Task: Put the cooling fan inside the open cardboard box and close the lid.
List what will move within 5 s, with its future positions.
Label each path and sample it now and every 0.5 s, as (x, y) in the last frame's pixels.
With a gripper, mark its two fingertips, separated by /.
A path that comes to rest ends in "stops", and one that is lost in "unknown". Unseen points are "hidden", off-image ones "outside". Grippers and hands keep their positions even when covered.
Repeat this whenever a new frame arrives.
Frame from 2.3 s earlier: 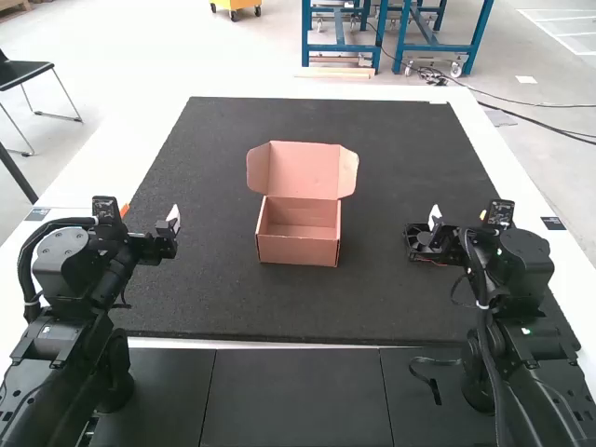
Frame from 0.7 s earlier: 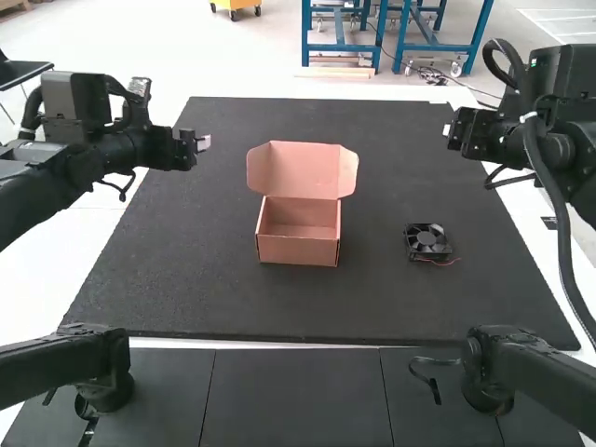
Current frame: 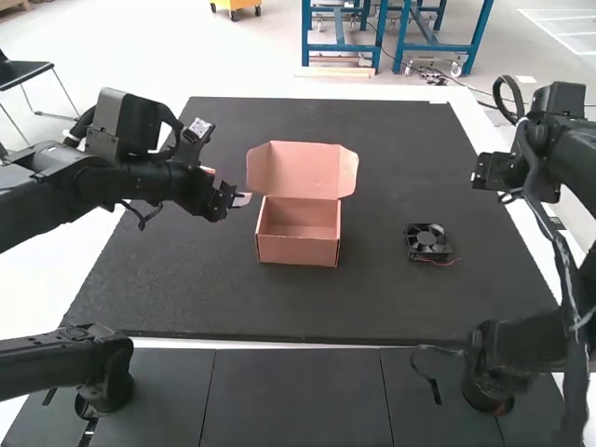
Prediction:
black cooling fan: (427, 241) (427, 241) (427, 241) (427, 241) (427, 241) (427, 241) (428, 238) (430, 232) (422, 223) (405, 236) (363, 247)
robot's left gripper: (212, 178)/(247, 197) (194, 169)/(232, 185) (190, 167)/(228, 181) (190, 169)/(228, 183) (190, 170)/(228, 182) (190, 170)/(228, 182) (189, 165)/(228, 176) (188, 175)/(227, 186) (183, 192)/(222, 204) (182, 193)/(220, 205) (182, 201)/(221, 210)
robot's right gripper: (480, 185)/(528, 191) (457, 230)/(499, 231) (443, 230)/(483, 231) (444, 237)/(483, 239) (444, 234)/(482, 235) (443, 244)/(481, 245) (450, 246)/(453, 246) (450, 248)/(450, 248) (444, 219)/(444, 219) (434, 249)/(434, 249) (384, 246)/(384, 246)

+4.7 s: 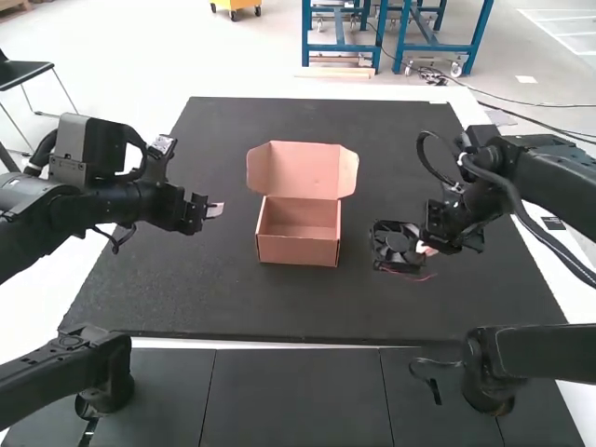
black cooling fan: (397, 247) (341, 247) (318, 230) (297, 220) (296, 212) (296, 206) (300, 209) (304, 212) (303, 221) (302, 230) (301, 238)
robot's left gripper: (182, 197)/(221, 208) (182, 199)/(221, 208) (183, 196)/(222, 204) (183, 193)/(222, 202) (183, 193)/(222, 200) (181, 192)/(221, 197) (180, 192)/(220, 197) (181, 190)/(220, 195) stops
robot's right gripper: (420, 251)/(420, 251) (366, 252)/(366, 252) (341, 234)/(341, 234) (320, 224)/(320, 224) (315, 215)/(315, 215) (319, 206)/(319, 206) (326, 206)/(326, 206) (325, 214)/(325, 214) (321, 222)/(321, 222) (320, 222)/(321, 222) (308, 220)/(325, 222)

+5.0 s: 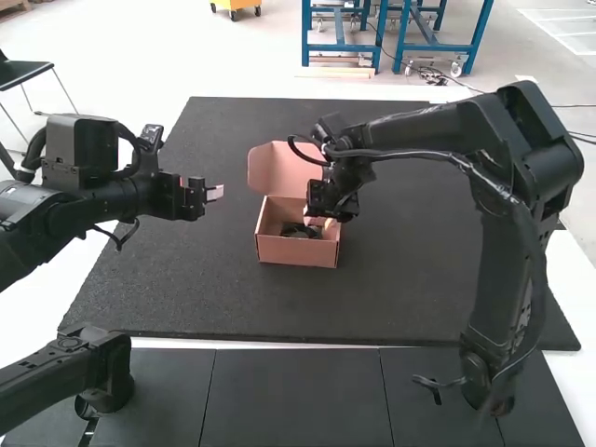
robot's left gripper: (181, 186)/(221, 190) (190, 187)/(228, 190) (187, 176)/(227, 177) (183, 181)/(222, 181) (192, 175)/(230, 176) (204, 171)/(239, 171) (205, 160)/(241, 161) (225, 167)/(258, 168) (228, 170)/(261, 171) stops
robot's right gripper: (308, 220)/(325, 222) (302, 183)/(325, 181) (339, 164)/(364, 160) (352, 167)/(377, 163) (357, 170)/(381, 166) (350, 172)/(373, 168) (352, 179)/(374, 176) (354, 171)/(370, 169) (357, 172)/(365, 171) (359, 159)/(367, 158) (350, 161)/(358, 160)

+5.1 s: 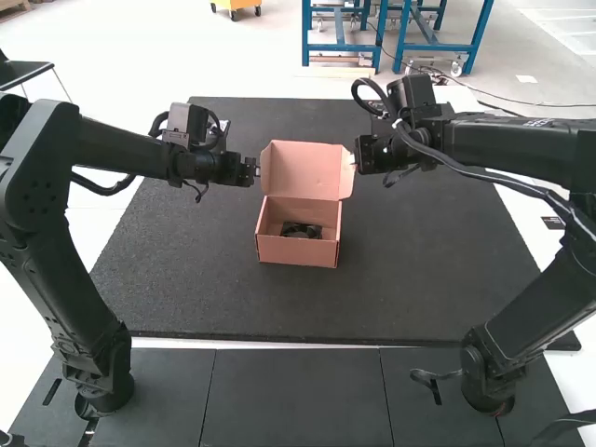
robot's left gripper: (228, 171)/(261, 172) (228, 171)/(261, 172) (228, 168)/(260, 168) (233, 168)/(266, 169) (232, 168)/(265, 169) (226, 159)/(260, 160) (226, 175)/(260, 174) (225, 180)/(259, 178) (224, 193)/(258, 191) (224, 198)/(258, 196) (226, 204)/(260, 204)
robot's right gripper: (350, 161)/(358, 160) (349, 168)/(356, 168) (343, 175)/(349, 174) (339, 174)/(342, 173) (334, 175)/(334, 175) (334, 183)/(334, 183) (335, 186)/(335, 186) (335, 188)/(335, 188) (336, 202)/(336, 202) (334, 209)/(334, 209) (336, 216)/(336, 216)

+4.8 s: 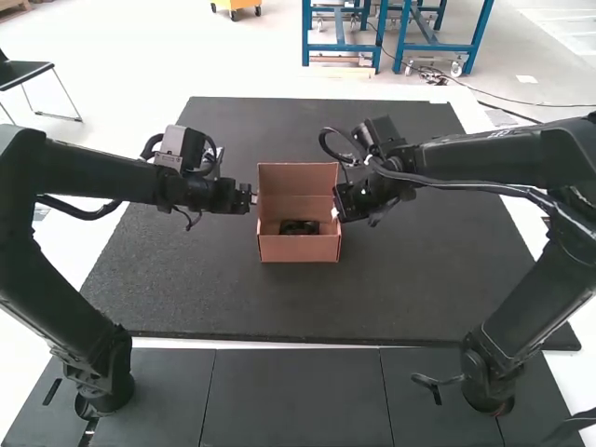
pink cardboard box: (299, 212) (299, 215) (299, 217) (299, 217) (299, 217) (299, 218) (299, 222) (299, 226) stops
robot's left gripper: (223, 202)/(257, 201) (226, 208)/(260, 207) (198, 207)/(234, 205) (195, 169)/(232, 168) (226, 148)/(263, 149) (240, 160)/(276, 162) (240, 180)/(276, 183) (243, 197)/(279, 201) (244, 208)/(278, 212) (247, 215)/(280, 220) (241, 198)/(276, 202)
robot's right gripper: (335, 214)/(335, 214) (337, 220)/(337, 220) (327, 223)/(351, 216) (333, 190)/(359, 183) (348, 191)/(375, 183) (355, 176)/(384, 168) (362, 172)/(392, 166) stops

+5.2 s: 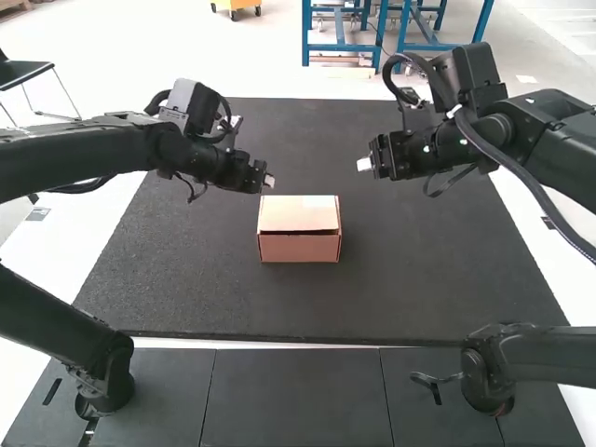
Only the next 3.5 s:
robot's left gripper: (234, 180)/(270, 183) (188, 153)/(227, 153) (172, 153)/(211, 156) (155, 171)/(195, 177) (150, 178)/(191, 190) (163, 206)/(202, 216) (159, 209)/(200, 224) (140, 208)/(186, 221)
robot's right gripper: (362, 167)/(392, 160) (380, 138)/(417, 135) (415, 140)/(455, 140) (422, 181)/(467, 181) (426, 192)/(472, 189) (418, 218)/(461, 214) (424, 216)/(468, 215) (433, 214)/(478, 215)

